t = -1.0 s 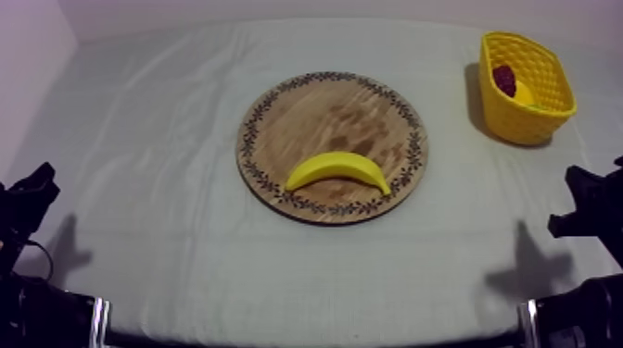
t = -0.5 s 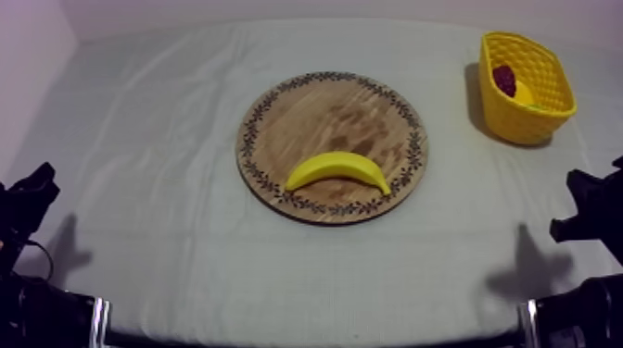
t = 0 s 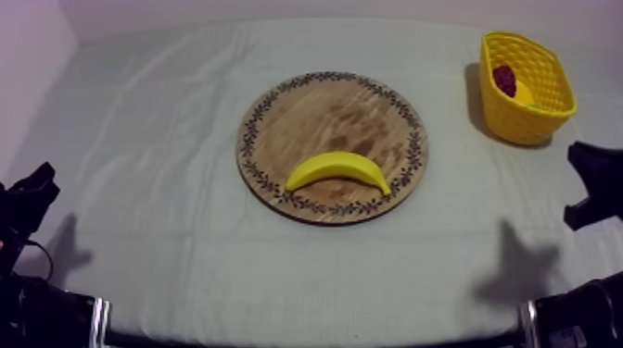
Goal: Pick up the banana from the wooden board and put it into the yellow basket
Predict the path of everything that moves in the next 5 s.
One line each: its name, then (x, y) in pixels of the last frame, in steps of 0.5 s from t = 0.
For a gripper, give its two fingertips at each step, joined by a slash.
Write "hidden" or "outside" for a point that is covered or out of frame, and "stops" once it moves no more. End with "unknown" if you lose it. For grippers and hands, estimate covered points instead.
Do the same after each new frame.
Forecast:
yellow banana: (338, 168) (338, 168) (338, 168) (338, 168) (338, 168) (338, 168) (340, 162) (343, 155) (396, 126) (463, 92) (529, 58)
robot's right gripper: (580, 164)/(583, 162) (580, 66)/(584, 61) outside (404, 94)/(405, 81) (379, 158)/(392, 91) (364, 166)/(373, 102) (349, 172)/(356, 115) (349, 164)/(350, 138) (415, 106)/(417, 80) (512, 48)/(520, 27) (538, 64)/(548, 48)

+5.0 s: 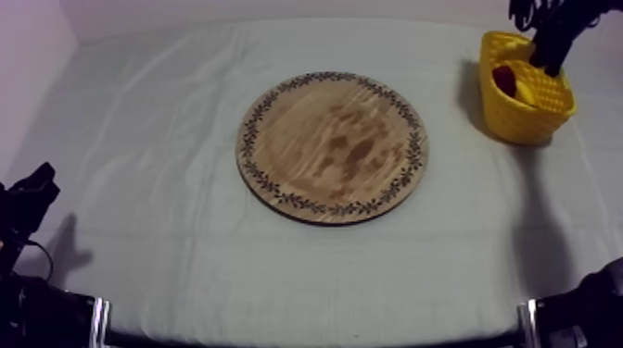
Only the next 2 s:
yellow banana: (529, 58) (522, 80) (517, 97) stops
robot's right gripper: (538, 64)/(548, 48) (530, 75)/(544, 58) (574, 88)/(579, 86) (592, 151)/(597, 150) (578, 187)/(583, 186)

